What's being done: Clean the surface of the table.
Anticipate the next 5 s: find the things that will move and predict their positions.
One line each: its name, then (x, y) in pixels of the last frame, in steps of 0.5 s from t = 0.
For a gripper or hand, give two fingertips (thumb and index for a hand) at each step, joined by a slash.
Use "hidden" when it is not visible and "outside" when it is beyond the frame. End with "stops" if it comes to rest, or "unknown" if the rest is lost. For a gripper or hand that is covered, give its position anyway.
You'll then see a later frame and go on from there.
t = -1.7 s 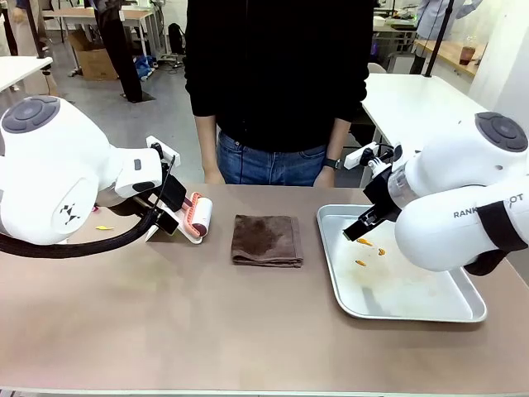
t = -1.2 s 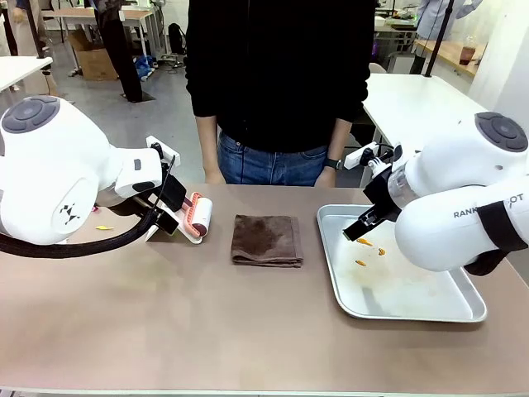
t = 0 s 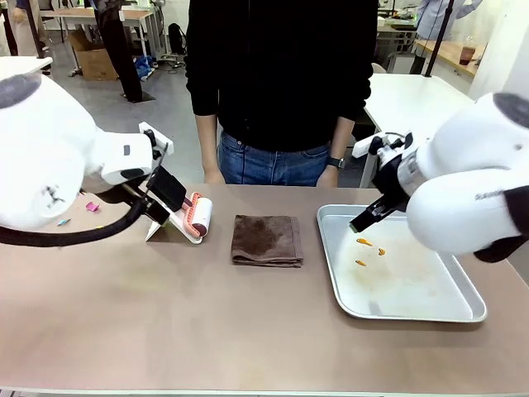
hand on the left: (224, 189)/(217, 198) (225, 189)/(218, 198) (226, 189)/(220, 199) (230, 189)/(224, 199) (233, 187)/(228, 197) (235, 186)/(229, 196) (231, 185)/(224, 195) (227, 186)/(220, 196) stops
robot's left gripper: (164, 224)/(136, 204) (117, 202)/(86, 183) (77, 170)/(57, 180) (2, 165)/outside outside outside outside (65, 150)/(63, 182) (136, 168)/(122, 187) (149, 168)/(119, 178) (163, 169)/(133, 183)
robot's right gripper: (380, 210)/(352, 228) (413, 203)/(382, 210) (455, 210)/(434, 194) (516, 220)/(516, 184) outside outside (527, 229)/(525, 193) (459, 187)/(440, 161) (361, 184)/(329, 179) (330, 212)/(296, 216) (331, 218)/(294, 218)

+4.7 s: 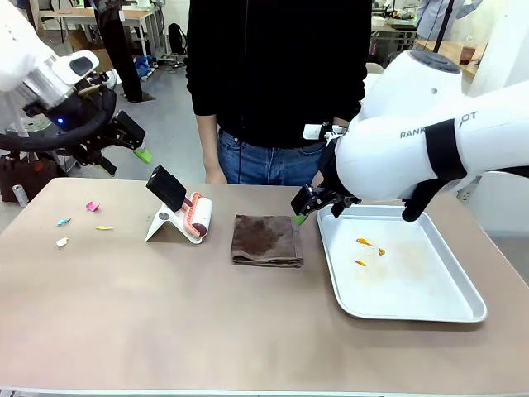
robot's left gripper: (151, 163)/(119, 174) (163, 170)/(134, 184) (162, 168)/(132, 181) (173, 180)/(143, 192) (181, 181)/(151, 193) (185, 180)/(156, 194) (178, 179)/(149, 194) (184, 182)/(156, 198) (187, 181)/(158, 197) (180, 180)/(150, 196) (161, 192)/(155, 195)
robot's right gripper: (332, 216)/(297, 221) (330, 218)/(293, 217) (329, 219)/(292, 219) (313, 221)/(276, 218) (303, 229)/(268, 225) (306, 234)/(271, 230) (306, 236)/(271, 231) (306, 239)/(271, 233) (304, 242)/(270, 236) (304, 241)/(270, 236) (290, 241)/(278, 240)

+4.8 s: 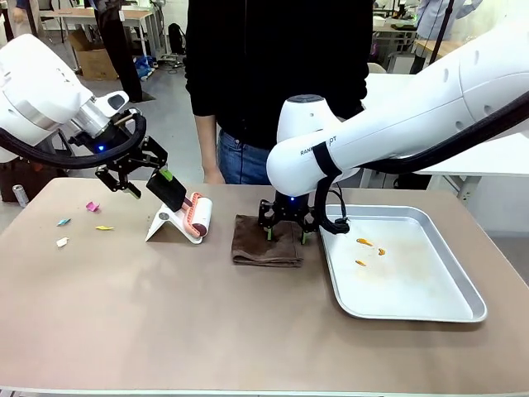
pink lint roller with black handle: (183, 203) (186, 203) (187, 200) (188, 195) (186, 188) (171, 177) (138, 161) (94, 162) (49, 162) (23, 162) (23, 162)
brown cloth: (267, 241) (270, 241) (271, 241) (271, 241) (271, 241) (273, 236) (306, 224) (359, 213) (412, 202) (443, 195) (442, 196)
robot's left gripper: (169, 185)/(149, 196) (166, 187)/(151, 196) (168, 180)/(161, 184) (168, 171)/(162, 176) (165, 168)/(160, 173) (148, 158)/(144, 165) (108, 139)/(106, 148) (31, 121)/(33, 132) outside outside outside
robot's right gripper: (290, 243)/(280, 242) (284, 240)/(283, 240) (284, 240)/(281, 239) (284, 240)/(281, 239) (284, 240)/(281, 239) (280, 231)/(277, 230) (303, 207)/(301, 205) (388, 172)/(389, 168) (449, 171)/(451, 166) (454, 178)/(455, 174) (454, 177)/(456, 173)

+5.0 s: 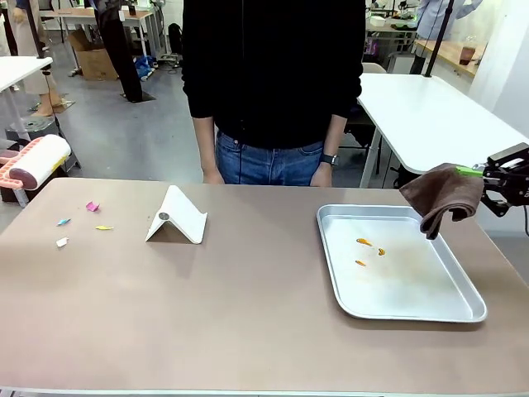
brown cloth: (442, 196) (442, 196) (442, 196) (442, 196) (442, 199) (442, 211) (440, 219) (439, 227) (431, 235) (412, 241) (393, 248)
hand on the left: (224, 189)/(217, 199) (222, 190)/(215, 200) (220, 190)/(213, 200) (222, 191)/(215, 201) (221, 191)/(214, 201) (221, 191)/(214, 201) (221, 191)/(214, 201) (221, 191)/(214, 201) (219, 191)/(212, 201) (214, 192)/(208, 202) (209, 192)/(203, 202)
hand on the right: (311, 187)/(317, 197) (309, 165)/(313, 177) (307, 142)/(310, 156) (332, 168)/(360, 192) (332, 168)/(359, 191) (331, 168)/(358, 191) (331, 168)/(358, 191) (331, 169)/(359, 192) (330, 171)/(354, 192) (325, 177)/(343, 193) (320, 183)/(331, 195)
robot's right gripper: (454, 177)/(456, 173) (454, 177)/(456, 173) (454, 177)/(456, 173) (454, 177)/(456, 173) (454, 177)/(456, 173) (451, 200)/(451, 197) (444, 216)/(442, 214) (443, 216)/(440, 214) (430, 225)/(429, 224) (406, 230)/(403, 228) (373, 245)/(371, 243)

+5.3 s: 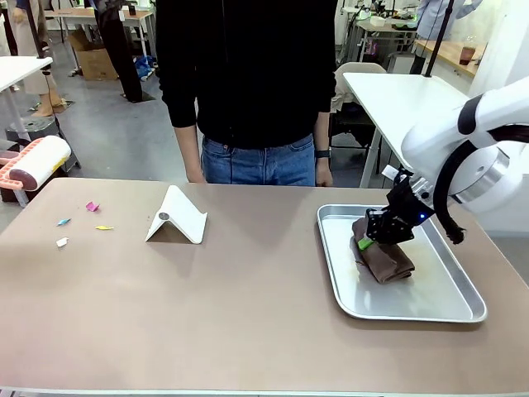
brown cloth: (382, 251) (370, 257) (367, 259) (377, 255) (395, 249) (428, 220) (468, 192) (515, 191) (527, 197) stops
hand on the left: (207, 193)/(200, 203) (202, 195)/(195, 205) (204, 194)/(198, 203) (221, 191)/(214, 201) (238, 190)/(230, 200) (236, 189)/(229, 198) (231, 188)/(224, 198) stops
hand on the right: (317, 186)/(324, 195) (316, 188)/(322, 198) (312, 191)/(318, 200) (315, 189)/(321, 199) (329, 189)/(334, 199) (325, 189)/(330, 198) (317, 188)/(322, 198) (314, 189)/(319, 198) (315, 189)/(320, 199) stops
robot's right gripper: (362, 249)/(360, 248) (348, 256)/(345, 255) (354, 262)/(352, 262) (368, 257)/(365, 256) (394, 251)/(392, 249) (420, 203)/(419, 200) (484, 172)/(487, 168) outside outside stops

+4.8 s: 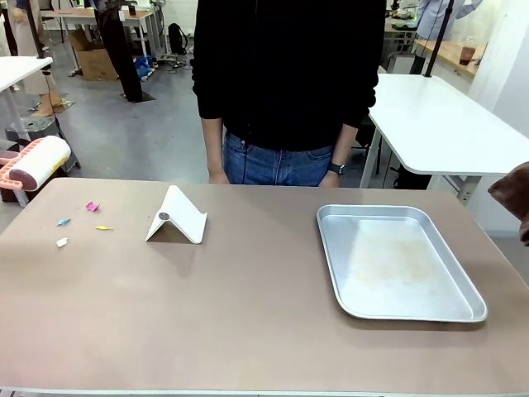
pink lint roller with black handle: (23, 162) (23, 162) (23, 162) (22, 166) (14, 183) (7, 200) (6, 193) (8, 188) (17, 191) (27, 193) (35, 195)
robot's left gripper: outside outside outside outside outside outside outside outside outside outside (2, 179)/outside

